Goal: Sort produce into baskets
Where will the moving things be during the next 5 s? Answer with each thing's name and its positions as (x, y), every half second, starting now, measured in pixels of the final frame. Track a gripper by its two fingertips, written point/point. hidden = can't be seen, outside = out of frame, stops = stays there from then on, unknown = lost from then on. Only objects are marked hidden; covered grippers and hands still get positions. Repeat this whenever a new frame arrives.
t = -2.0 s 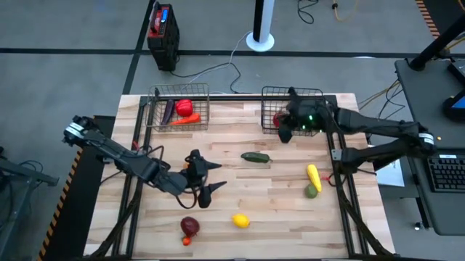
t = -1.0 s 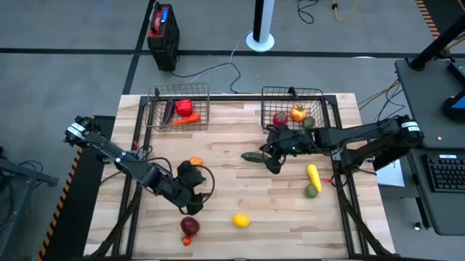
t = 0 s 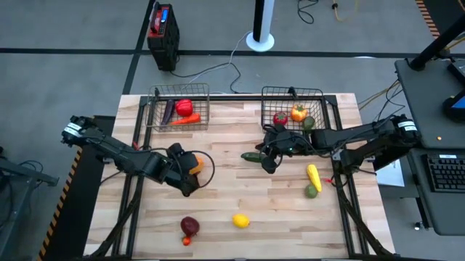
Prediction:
orange potato: (193, 165) (193, 165) (193, 165) (193, 165) (194, 165) hidden hidden hidden hidden hidden (194, 102)
robot's left gripper: (193, 159)/(199, 171) (195, 164)/(201, 176) (194, 161)/(201, 172) (193, 161)/(201, 174) (192, 163)/(201, 175) (187, 156)/(198, 166) (186, 160)/(196, 170) (188, 162)/(198, 172) (190, 165)/(197, 172) (192, 153)/(199, 163) (186, 104)/(195, 112)

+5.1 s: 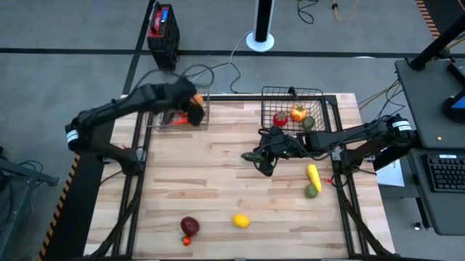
orange potato: (194, 102) (194, 101) (193, 101) (193, 102) (194, 103) (196, 106) (198, 112) hidden hidden hidden (200, 114)
robot's left gripper: (188, 101)/(197, 108) (185, 97)/(194, 103) (188, 99)/(196, 104) (188, 100)/(198, 106) (189, 100)/(199, 107) (187, 100)/(199, 108) (191, 98)/(202, 108) (199, 130)/(208, 145) (204, 147)/(212, 163) (204, 143)/(213, 159) (204, 143)/(212, 159)
robot's right gripper: (254, 151)/(254, 151) (254, 151)/(254, 151) (255, 151)/(255, 151) (255, 151)/(255, 151) (255, 151)/(255, 151) (255, 151)/(255, 151) (258, 153)/(258, 153) (269, 173)/(269, 173) (300, 186)/(300, 186) (309, 191)/(314, 188) (306, 195)/(316, 190)

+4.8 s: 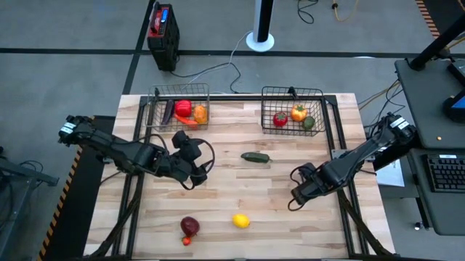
robot's left gripper: (204, 143)/(213, 159) (203, 144)/(211, 160) (205, 144)/(213, 160) (206, 144)/(214, 160) (206, 144)/(215, 160) (206, 144)/(215, 160) (206, 144)/(215, 160) (208, 145)/(216, 161) (208, 145)/(217, 161) (209, 146)/(218, 161) (209, 153)/(217, 170)
robot's right gripper: (307, 194)/(316, 189) (305, 197)/(316, 192) (295, 200)/(305, 195) (299, 189)/(306, 178) (301, 190)/(307, 179) (300, 195)/(310, 185) (299, 198)/(308, 186) (300, 196)/(306, 188) (296, 194)/(301, 188) (259, 158)/(263, 151) (272, 108)/(278, 103)

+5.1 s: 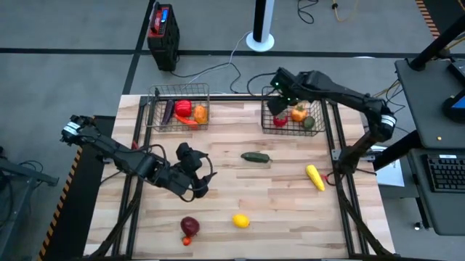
robot's left gripper: (209, 155)/(217, 172) (208, 155)/(216, 172) (208, 155)/(216, 172) (208, 155)/(216, 172) (208, 155)/(216, 172) (209, 156)/(216, 173) (225, 164)/(230, 182) (241, 165)/(243, 183) (251, 154)/(251, 170) (254, 149)/(254, 164) (254, 154)/(254, 165)
robot's right gripper: (279, 104)/(286, 100) (288, 109)/(295, 106) (285, 107)/(292, 104) (285, 110)/(293, 107) (284, 110)/(293, 106) (281, 111)/(289, 106) (271, 123)/(278, 116) (260, 154)/(265, 143) (262, 162)/(267, 149) stops

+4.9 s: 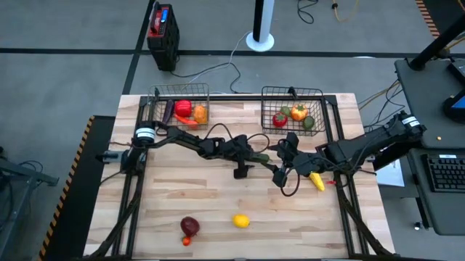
green cucumber: (255, 157) (256, 159) (258, 162) (234, 147) (209, 132) hidden hidden hidden hidden (174, 111) hidden
robot's left gripper: (254, 153)/(254, 166) (253, 156)/(254, 162) (255, 161)/(255, 166) (239, 159)/(239, 164) (211, 137)/(213, 143) (177, 107)/(181, 112) (166, 107)/(169, 111) (165, 111)/(168, 115) (166, 112)/(168, 116) (169, 113)/(170, 118) (170, 111)/(172, 117)

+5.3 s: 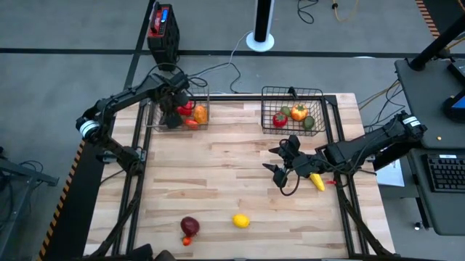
yellow lemon: (240, 220) (240, 220) (240, 220) (240, 220) (240, 220) (240, 220) (239, 219) (239, 218) (241, 218) hidden (248, 146)
robot's left gripper: (170, 110)/(173, 117) (173, 110)/(178, 118) (194, 124)/(197, 133) (206, 151)/(208, 162) (205, 169)/(207, 181) (209, 189)/(210, 202) (207, 197)/(209, 209) (209, 199)/(211, 211) (210, 199)/(211, 211) (209, 195)/(210, 208) (209, 193)/(211, 205)
robot's right gripper: (263, 164)/(269, 151) (263, 164)/(269, 151) (263, 166)/(268, 154) (261, 176)/(265, 162) (252, 201)/(253, 186) (247, 224)/(248, 207) (242, 230)/(244, 211) (240, 230)/(242, 212) (241, 228)/(242, 214) (243, 218)/(244, 207) (247, 157)/(252, 147)

